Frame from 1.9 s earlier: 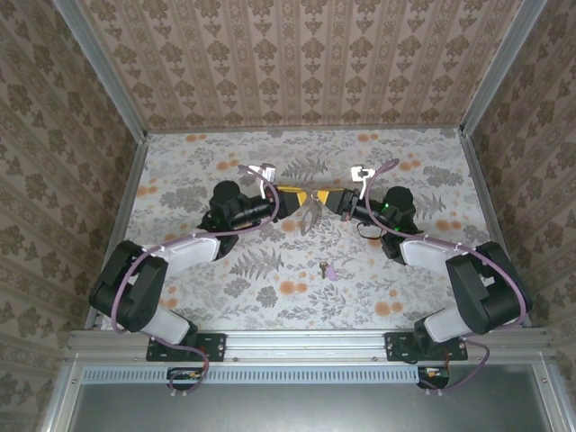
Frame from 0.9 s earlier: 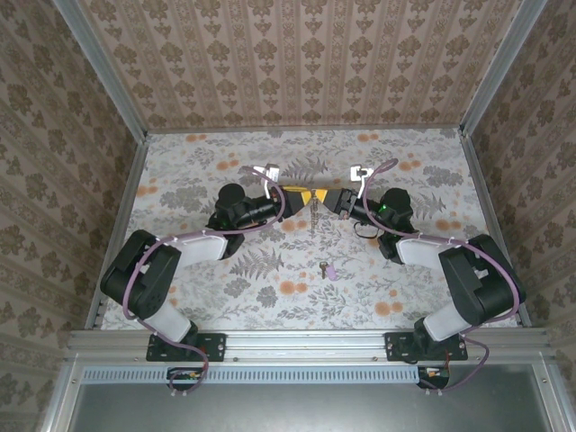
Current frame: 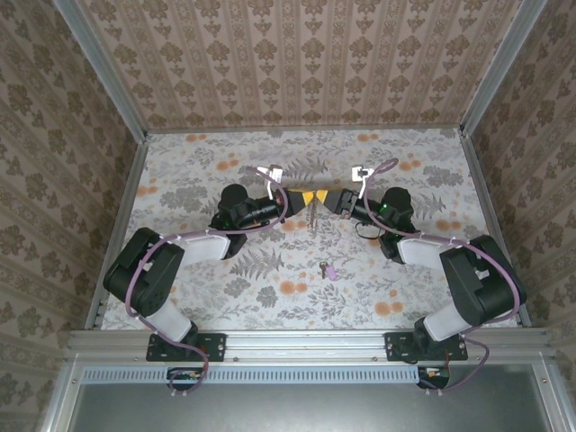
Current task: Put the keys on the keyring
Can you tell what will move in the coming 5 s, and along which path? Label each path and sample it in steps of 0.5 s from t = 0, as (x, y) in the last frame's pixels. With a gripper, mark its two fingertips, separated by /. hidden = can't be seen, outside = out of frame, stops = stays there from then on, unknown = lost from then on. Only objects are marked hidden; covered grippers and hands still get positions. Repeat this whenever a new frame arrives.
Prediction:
robot's left gripper: (311, 194)/(311, 194) (312, 198)/(312, 198) (313, 202)/(314, 202) (313, 201)/(313, 201) (314, 202)/(314, 202) (314, 203)/(314, 203) (306, 193)/(309, 197) (299, 190)/(303, 193) (303, 191)/(307, 193) (309, 191)/(313, 194) (310, 191)/(312, 193)
robot's right gripper: (318, 192)/(320, 191) (326, 194)/(329, 192) (319, 202)/(321, 200) (317, 203)/(319, 202) (318, 203)/(319, 202) (319, 201)/(319, 201) (321, 197)/(321, 197) (321, 191)/(321, 191) stops

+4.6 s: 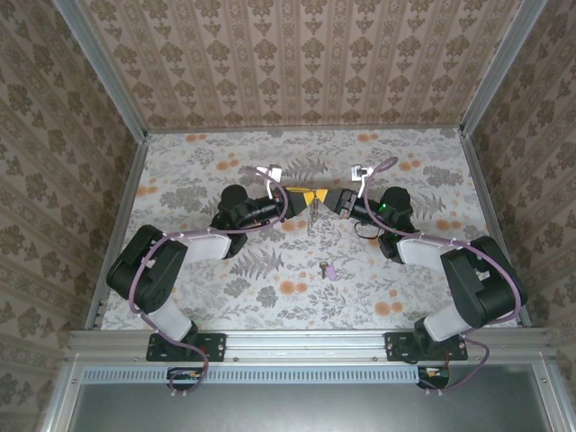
keyring with metal plate: (313, 214) (313, 215) (312, 215) (314, 215) (315, 217) (301, 213) (289, 213) (282, 214) stops
robot's left gripper: (310, 192)/(313, 195) (311, 192)/(312, 193) (312, 193)/(313, 194) (313, 193)/(313, 194) (312, 196)/(312, 196) (294, 192)/(294, 192) (277, 188)/(277, 189) stops
robot's right gripper: (317, 191)/(317, 191) (317, 191)/(317, 191) (317, 191)/(317, 191) (317, 191)/(317, 191) (320, 189)/(325, 189) (333, 205)/(344, 208) (325, 252)/(340, 252) (324, 266)/(340, 262) (329, 262)/(338, 259) (330, 251)/(341, 248) (322, 264)/(338, 261)

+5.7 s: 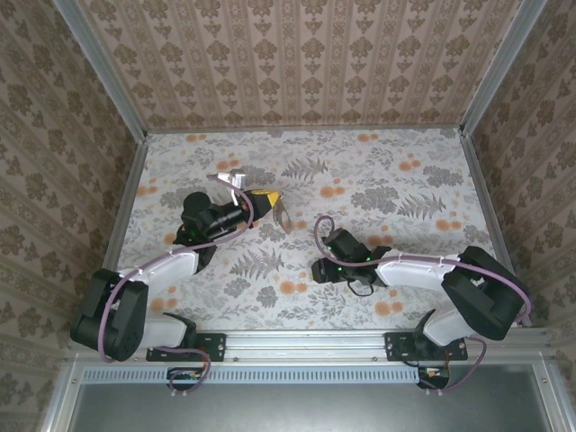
keyring with metal plate: (283, 215) (281, 218) (282, 217) (284, 217) (285, 217) (285, 218) (286, 218) (288, 217) (290, 220) stops
robot's left gripper: (276, 194)/(276, 194) (276, 195)/(276, 195) (276, 195)/(276, 195) (276, 195)/(276, 195) (276, 195)/(276, 195) (278, 197)/(279, 197) (278, 197)/(279, 197) (279, 196)/(279, 196) (284, 199)/(284, 199) stops
robot's right gripper: (315, 272)/(330, 270) (304, 264)/(319, 261) (310, 252)/(324, 250) (322, 249)/(337, 248) (331, 255)/(346, 253) (333, 257)/(344, 256) (328, 258)/(339, 256) (326, 254)/(335, 254) (325, 256)/(333, 256) stops

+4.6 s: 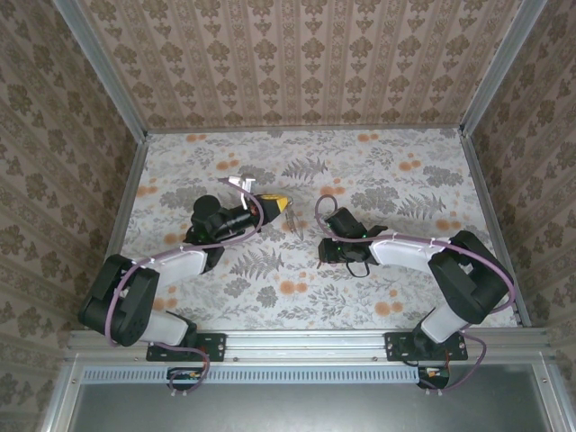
keyring with metal plate: (293, 220) (293, 221) (294, 222) (294, 222) (301, 229) (305, 229) (309, 230) (312, 231) (315, 231) stops
key with purple tag: (326, 259) (325, 259) (325, 259) (325, 257) (337, 234) (339, 226) stops
robot's left gripper: (286, 200)/(286, 200) (287, 200)/(287, 200) (287, 200)/(287, 201) (287, 201)/(288, 201) (296, 208)/(296, 208) (300, 211)/(300, 211) (312, 213)/(312, 213) stops
robot's right gripper: (323, 253)/(331, 253) (324, 254)/(329, 253) (323, 253)/(326, 253) (325, 249)/(325, 249) (334, 225)/(335, 226) (330, 208)/(331, 208) (324, 206)/(324, 206) stops

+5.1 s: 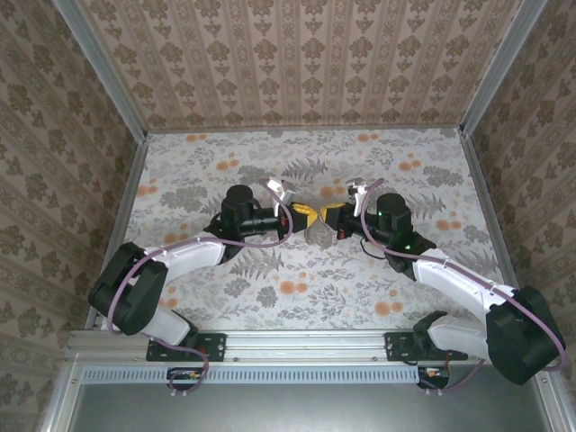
robot's left gripper: (316, 215)/(316, 216) (316, 217)/(316, 218) (317, 218)/(317, 218) (313, 216)/(316, 223) (318, 223)/(323, 232) (319, 222)/(324, 230) (321, 224)/(325, 230) (321, 223)/(324, 227) (321, 223)/(323, 227) (316, 224)/(322, 233) (316, 226)/(322, 234)

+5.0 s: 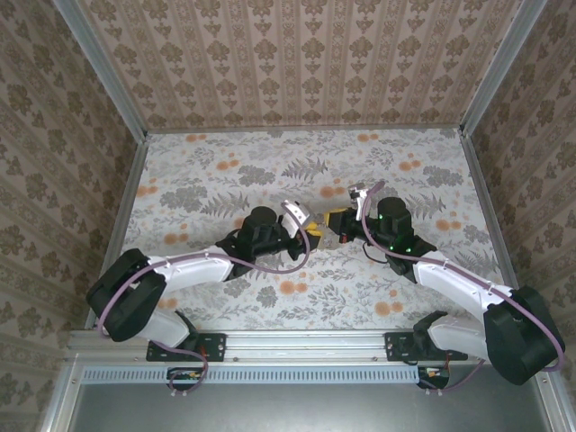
key with purple tag: (337, 230) (337, 230) (337, 230) (337, 230) (337, 230) (335, 230) (332, 229) (329, 227) (325, 228) (322, 230) (319, 231)
robot's left gripper: (316, 226)/(322, 234) (318, 226)/(323, 233) (319, 226)/(325, 234) (319, 221)/(325, 229) (323, 222)/(327, 228) (325, 223)/(325, 223) (322, 224)/(322, 224) (317, 223)/(317, 223) (312, 220)/(312, 220) (312, 222)/(312, 222) (314, 225)/(314, 225)
robot's right gripper: (325, 214)/(326, 213) (325, 214)/(326, 214) (325, 214)/(326, 214) (325, 215)/(326, 215) (325, 215)/(326, 215) (326, 214)/(327, 214) (330, 212)/(331, 211) (327, 216)/(337, 213) (330, 215)/(342, 211) (324, 218)/(331, 211) (321, 219)/(325, 214)

